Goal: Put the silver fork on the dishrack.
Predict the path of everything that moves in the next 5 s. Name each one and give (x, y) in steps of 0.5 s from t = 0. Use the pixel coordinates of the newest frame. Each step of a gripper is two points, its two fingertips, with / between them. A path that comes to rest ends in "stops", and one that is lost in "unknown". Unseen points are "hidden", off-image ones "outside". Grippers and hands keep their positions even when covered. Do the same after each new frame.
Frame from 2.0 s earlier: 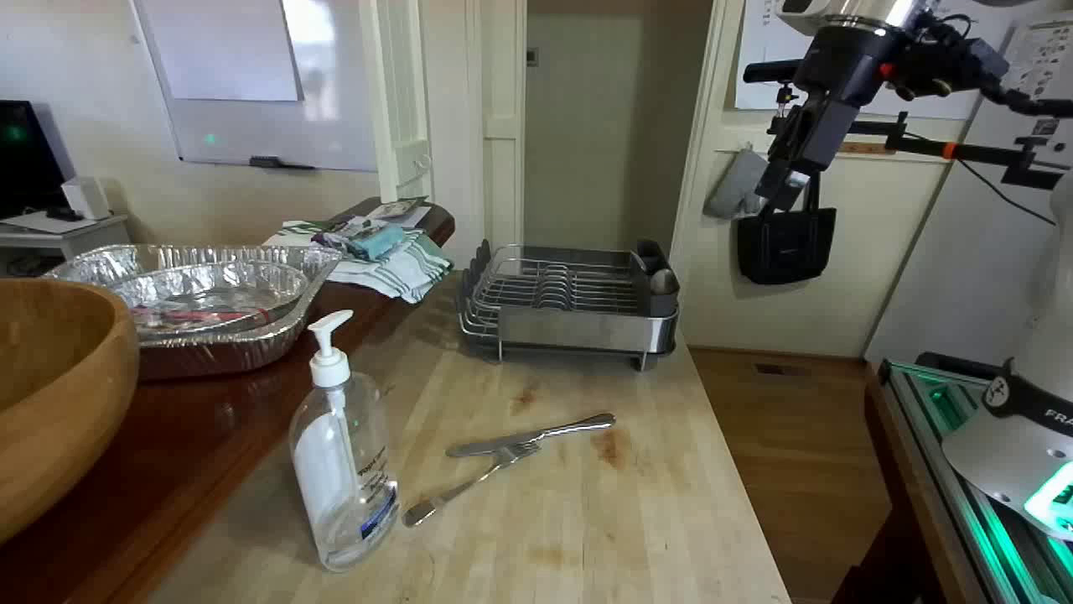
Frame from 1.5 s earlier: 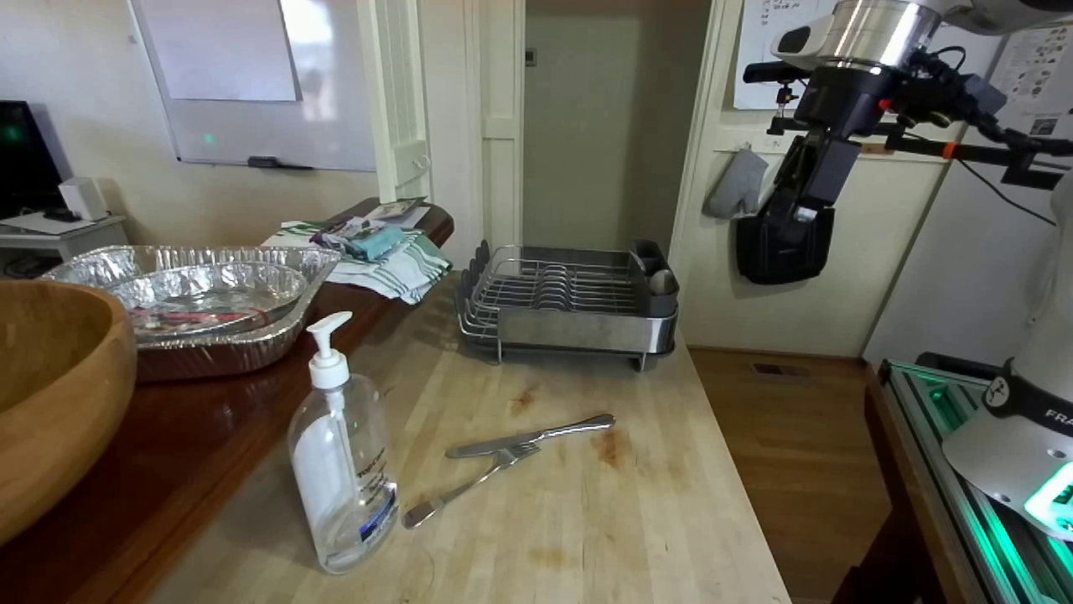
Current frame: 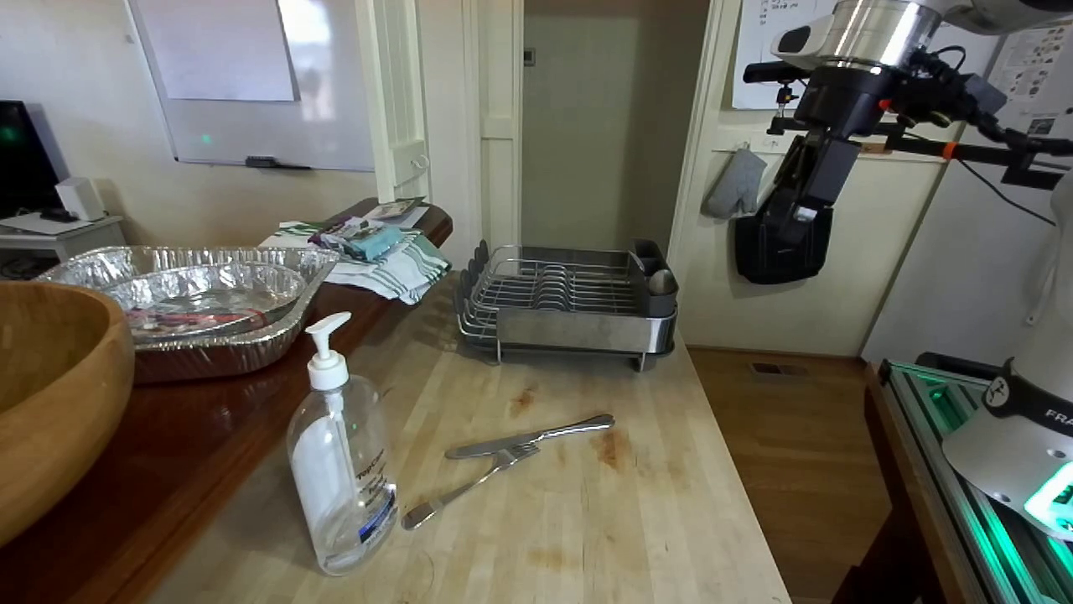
gripper: (770, 227)/(786, 244) (770, 227)/(786, 244) (770, 227)/(786, 244) (752, 213)/(770, 229) (701, 220)/(723, 242) (648, 245)/(676, 271) (620, 263)/(649, 291) (616, 272)/(647, 300) (585, 310)/(623, 340) (541, 349)/(576, 382) (521, 383)/(557, 418)

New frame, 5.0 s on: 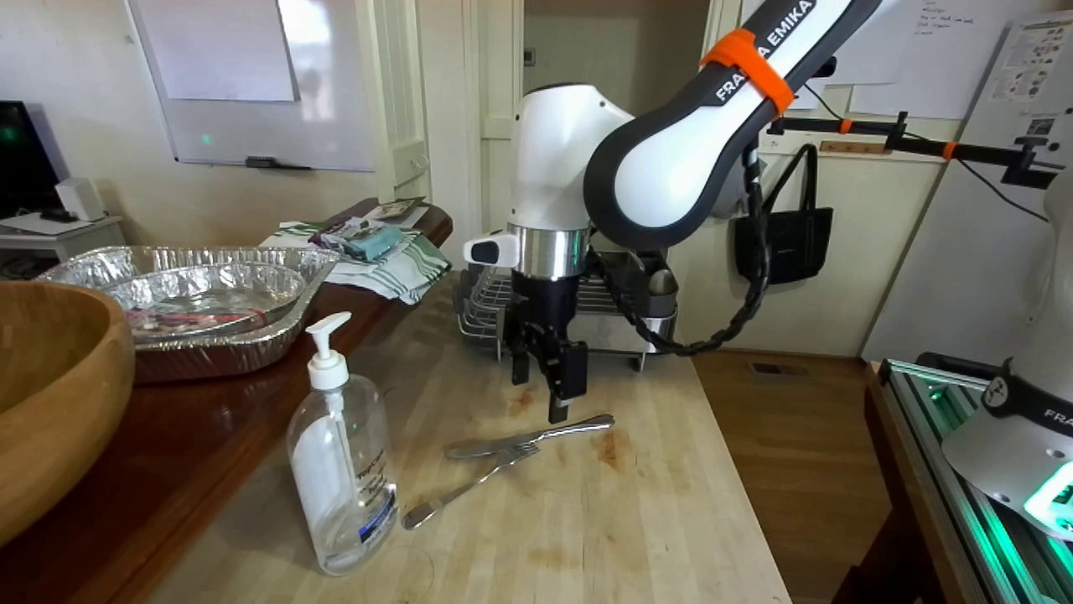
gripper: (521, 383)/(557, 418) (521, 393)/(557, 428) (502, 416)/(534, 455) (491, 434)/(520, 473) (485, 446)/(509, 478) (490, 463)/(497, 473) (488, 463)/(489, 463) (488, 462)/(491, 466) (484, 458)/(503, 483) (486, 464)/(490, 469) (490, 465)/(493, 468)

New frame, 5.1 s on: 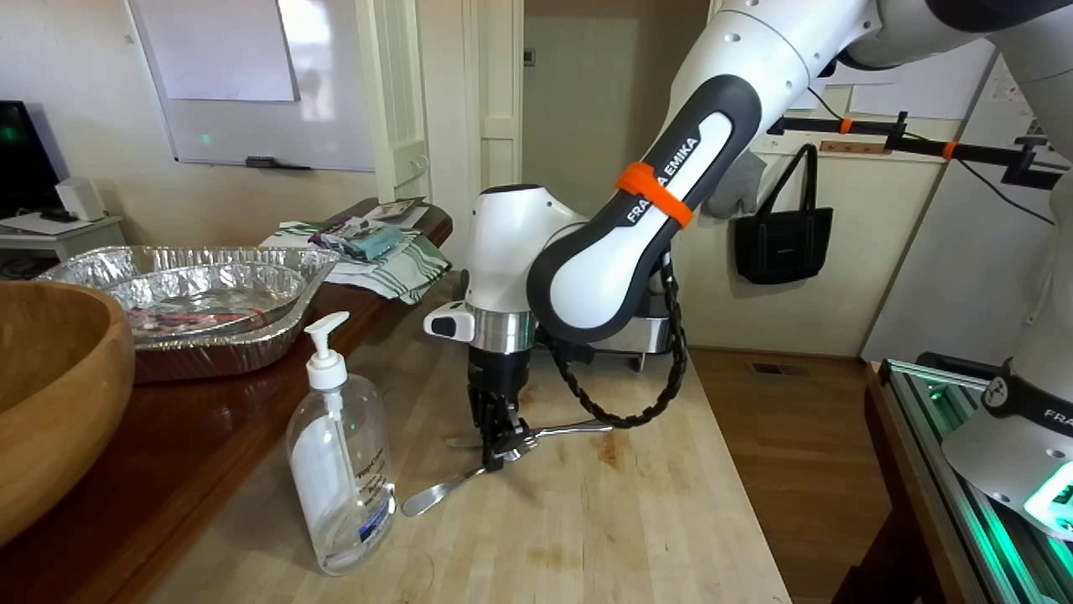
silver fork: (468, 476) (474, 456) (497, 424) (535, 375) (579, 322) (620, 275) (647, 243) (666, 217) (686, 191) (708, 188) (714, 187)
gripper: (491, 464)/(494, 467) (500, 443)/(503, 447) (515, 415)/(518, 419) (551, 362)/(554, 365) (597, 313)/(600, 316) (637, 265)/(640, 268) (663, 221)/(666, 224) (681, 186)/(684, 189) (704, 180)/(707, 183) (724, 181)/(726, 183) (730, 180)/(732, 182)

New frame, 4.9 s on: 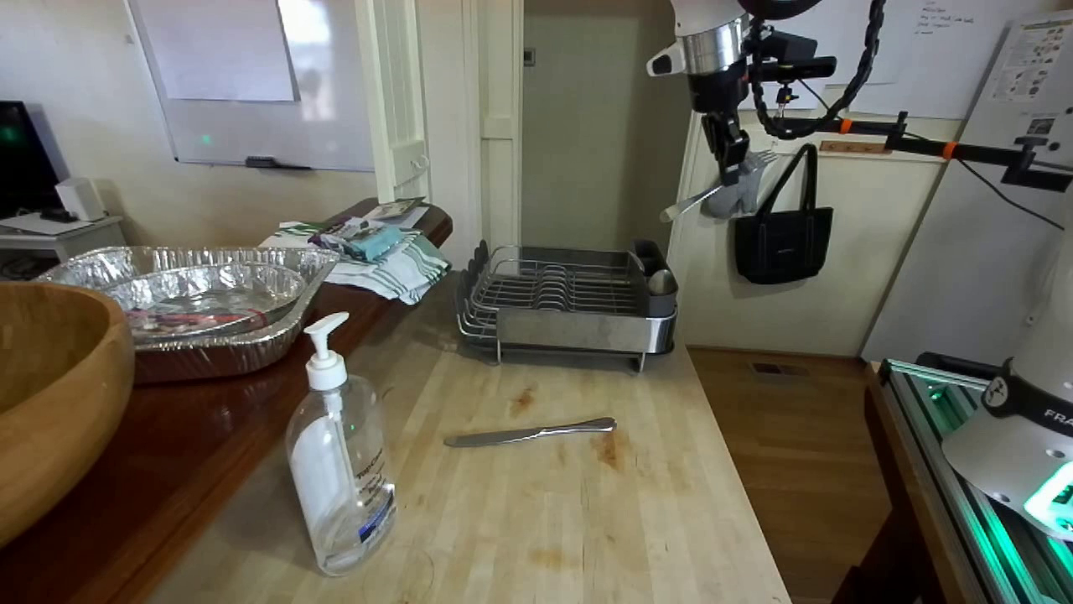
silver fork: (714, 186) (713, 191) (710, 210) (709, 218) (706, 220) (702, 222) (699, 223) (690, 228) (683, 235) stops
gripper: (729, 180)/(731, 183) (726, 187)/(728, 189) (726, 209)/(727, 211) (725, 215)/(726, 217) (721, 217)/(722, 218) (720, 219)/(720, 220) (716, 217)/(717, 218) (704, 222)/(705, 222) (697, 228)/(697, 228) stops

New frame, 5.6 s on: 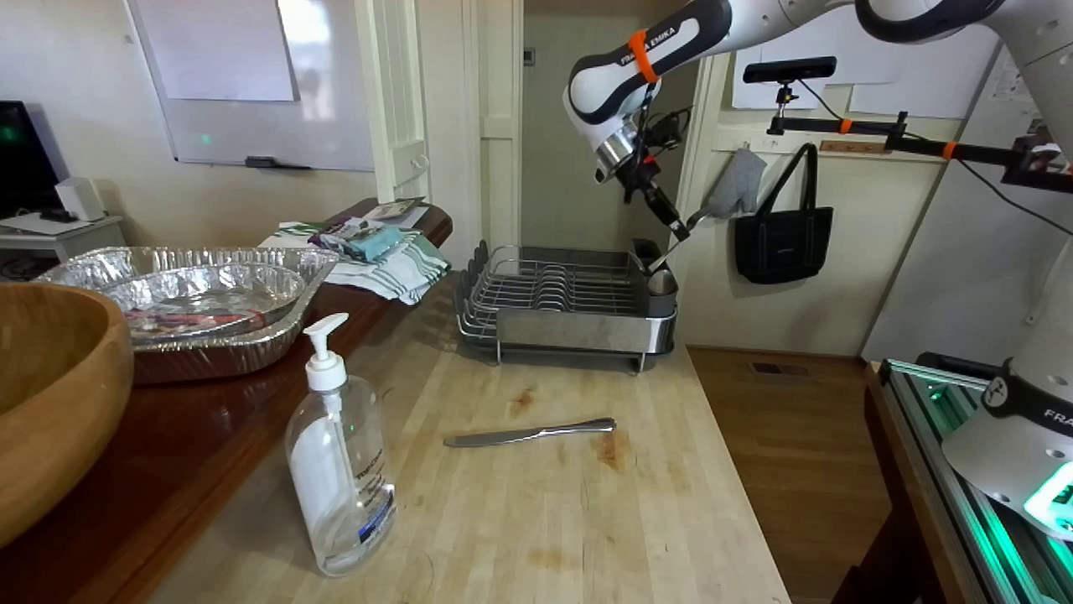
silver fork: (676, 243) (673, 246) (668, 249) (663, 255) (657, 261) (646, 263) stops
gripper: (688, 238)/(687, 238) (683, 241)/(682, 242) (679, 241)/(679, 241) (675, 240)/(674, 241) (669, 231)/(664, 236) (664, 222)/(655, 229) (643, 204)/(635, 213) (614, 183)/(608, 196) (625, 178)/(617, 192) (646, 188)/(633, 203) (672, 207)/(654, 219)

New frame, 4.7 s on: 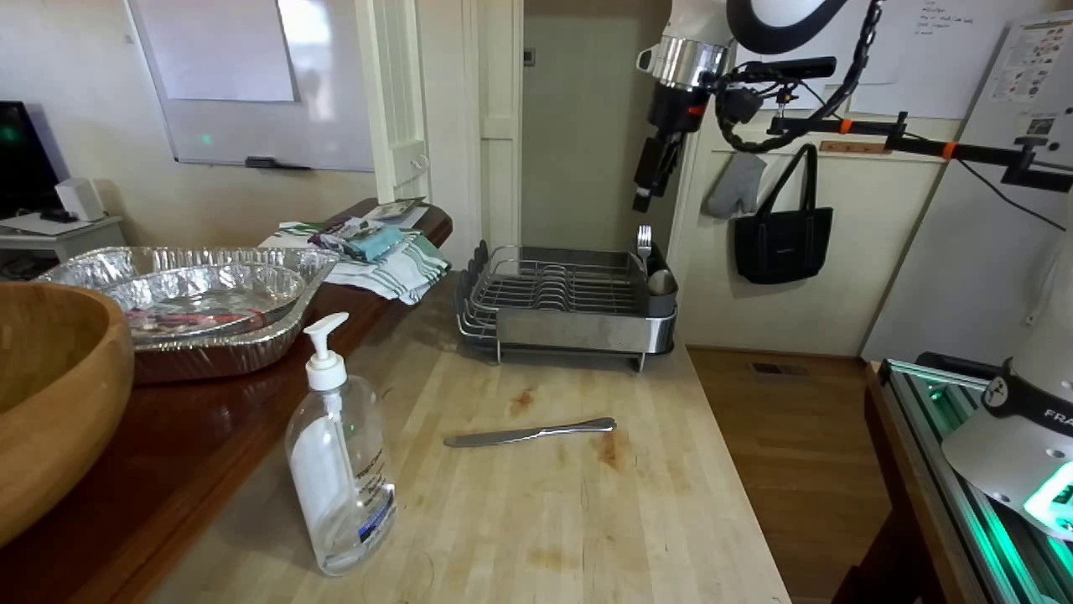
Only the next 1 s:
gripper: (656, 196)/(641, 211) (678, 209)/(659, 220) (693, 202)/(668, 205)

